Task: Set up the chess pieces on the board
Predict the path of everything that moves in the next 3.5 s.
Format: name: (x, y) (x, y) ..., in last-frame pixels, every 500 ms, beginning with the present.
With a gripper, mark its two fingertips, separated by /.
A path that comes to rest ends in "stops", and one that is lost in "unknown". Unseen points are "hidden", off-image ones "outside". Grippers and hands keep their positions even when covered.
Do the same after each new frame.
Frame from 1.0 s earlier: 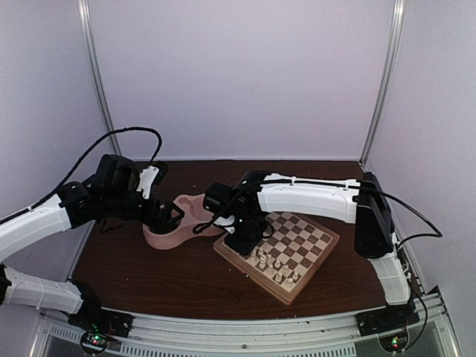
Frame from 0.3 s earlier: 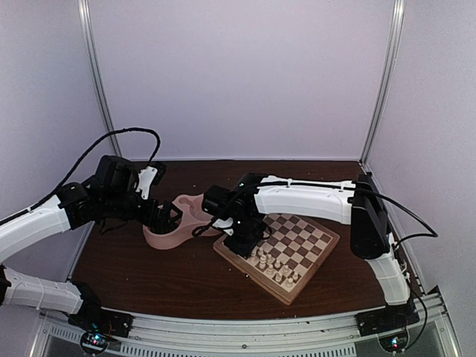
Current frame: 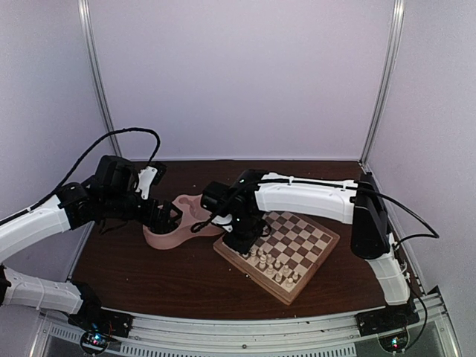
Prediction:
robot's left gripper: (158, 204)/(181, 213) (155, 204)/(178, 214) (146, 205)/(171, 215) (116, 201)/(143, 203) (115, 192)/(142, 197) (110, 199)/(136, 203) (112, 207)/(135, 211) (115, 203)/(139, 207)
robot's right gripper: (242, 250)/(249, 242) (258, 204)/(286, 181) (318, 194)/(350, 182) (369, 196)/(396, 195) (350, 208)/(375, 205) (349, 195)/(375, 193) stops

